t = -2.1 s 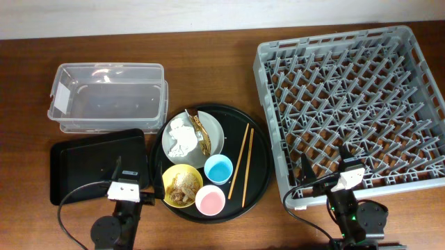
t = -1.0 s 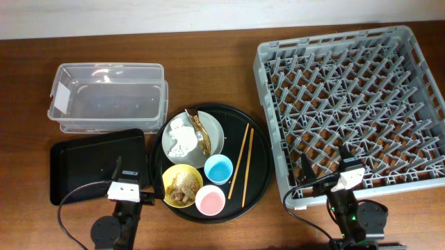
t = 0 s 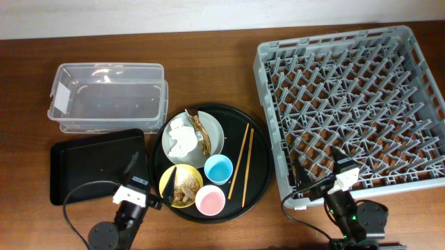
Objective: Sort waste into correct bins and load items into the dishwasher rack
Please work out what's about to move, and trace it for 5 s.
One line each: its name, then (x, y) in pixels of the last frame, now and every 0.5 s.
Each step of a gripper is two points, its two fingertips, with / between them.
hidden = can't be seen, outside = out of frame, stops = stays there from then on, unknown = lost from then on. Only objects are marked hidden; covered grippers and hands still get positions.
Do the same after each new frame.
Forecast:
blue cup: (218, 169) (218, 169) (218, 169) (218, 169) hidden (238, 150) (245, 118) (260, 127) (260, 127) (272, 136) (327, 156)
robot's left gripper: (138, 153)/(174, 166) (141, 153)/(177, 170) (156, 130)/(185, 143) (208, 161)/(239, 174) (226, 174)/(233, 176) (243, 167)/(243, 167) (245, 114)/(245, 114) (256, 127)/(256, 127) (256, 128)/(256, 128) (258, 125)/(255, 131) (246, 112)/(254, 121)
robot's right gripper: (296, 160)/(329, 148) (302, 171)/(336, 155) (305, 164)/(338, 151) (302, 161)/(334, 150) (302, 161)/(334, 150) (302, 161)/(334, 149) (288, 162)/(308, 140) (264, 150)/(272, 130) (254, 144)/(261, 120) (259, 143)/(265, 127) (328, 170)/(348, 174)

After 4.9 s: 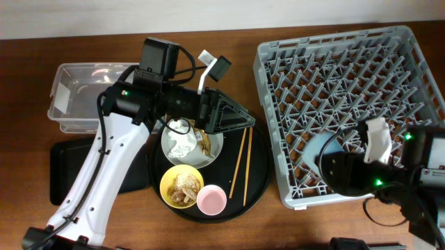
blue cup: (323, 153) (344, 167) (333, 165) (323, 162) stops
pink cup: (211, 200) (211, 200) (211, 200) (211, 200) hidden hidden (241, 151) (263, 130) (262, 131) (282, 122) (334, 119)
robot's left gripper: (247, 113)/(253, 122) (243, 114)/(254, 121) (242, 116)/(253, 122) (232, 128)/(254, 136) (217, 184)/(232, 189) (221, 206)/(221, 206) (248, 159)/(248, 159) (255, 135)/(255, 135) (254, 136)/(254, 136) (256, 133)/(254, 137) (242, 118)/(257, 133)
robot's right gripper: (319, 160)/(338, 161) (335, 163)/(355, 169) (316, 153)/(339, 156) (317, 138)/(348, 142) (331, 142)/(370, 146) (330, 142)/(369, 147) (321, 149)/(358, 150) (277, 154)/(290, 131) (270, 144)/(276, 126) (268, 143)/(274, 129) (349, 133)/(369, 140)

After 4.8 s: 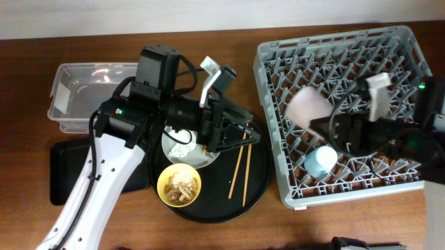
pink cup: (309, 111) (372, 132) (372, 137) (369, 143) (357, 152) stops
yellow bowl: (179, 185) (179, 185) (179, 185) (179, 185) (179, 185) (179, 185) (179, 185) (179, 185) (178, 180) (160, 160) (131, 138)
food scraps: (181, 188) (181, 188) (181, 188) (181, 188) (181, 188) (181, 188) (181, 188) (181, 188) (180, 182) (160, 163) (125, 145)
robot's left gripper: (251, 119)/(258, 138) (237, 118)/(255, 133) (237, 119)/(255, 133) (237, 119)/(255, 133) (236, 119)/(255, 133) (195, 146)/(223, 150) (192, 182)/(203, 182) (198, 186)/(201, 186) (198, 189)/(198, 189) (186, 156)/(186, 156) (134, 130)/(134, 130)
robot's right gripper: (313, 125)/(328, 122) (365, 134)/(385, 143) (362, 143)/(383, 151) (362, 141)/(382, 148) (350, 140)/(380, 151) (347, 133)/(380, 142) (343, 140)/(375, 148) stops

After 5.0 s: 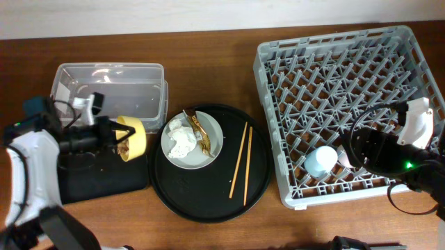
yellow bowl: (131, 138) (129, 131) (126, 134) (132, 140) (150, 158) (181, 185) (197, 193) stops
food scraps: (125, 145) (122, 160) (118, 165) stops
crumpled white napkin: (182, 138) (182, 138) (182, 138) (182, 138) (182, 138) (182, 138) (182, 138) (182, 138) (182, 138) (159, 118) (141, 101)
robot's left gripper: (134, 130)/(134, 130) (124, 124)/(124, 124) (119, 128)/(119, 128) (122, 130)/(122, 130) (160, 146)/(160, 146) (208, 191)/(208, 191) (197, 171)/(224, 179) (171, 135)/(192, 135) (183, 141)/(183, 141) (151, 93)/(151, 93) (154, 106)/(178, 105)

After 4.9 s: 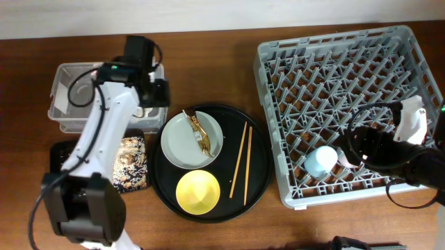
gold and brown wrapper: (199, 132) (200, 132) (202, 134) (203, 136) (176, 139) (134, 133) (119, 126) hidden hidden hidden hidden
robot's left gripper: (136, 101)/(163, 99) (198, 136)/(207, 135) (203, 137)/(203, 137) (197, 143)/(209, 142) (194, 130)/(194, 130) (128, 135)/(128, 135) (119, 89)/(119, 89) (118, 98)/(146, 87) (156, 105)/(196, 113) (155, 111)/(195, 119) (152, 84)/(194, 98)

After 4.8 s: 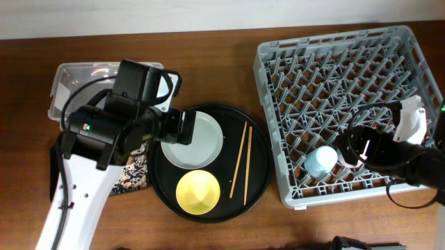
yellow bowl: (197, 192) (197, 192) (197, 192) (197, 192) (197, 192) (197, 192) (197, 192) (204, 187) (236, 166) (287, 129) (339, 92)
robot's left gripper: (153, 115)/(193, 123) (131, 110)/(175, 124) (122, 149)/(164, 157) (135, 157)/(172, 165) stops
robot's right gripper: (337, 141)/(373, 152) (337, 141)/(373, 152) (337, 141)/(373, 152) (336, 139)/(372, 150) (335, 121)/(368, 136) (240, 162)/(270, 151) (204, 189)/(228, 178) (222, 188)/(222, 188) (260, 138)/(260, 138) (368, 84)/(368, 85) (361, 85)/(361, 85)

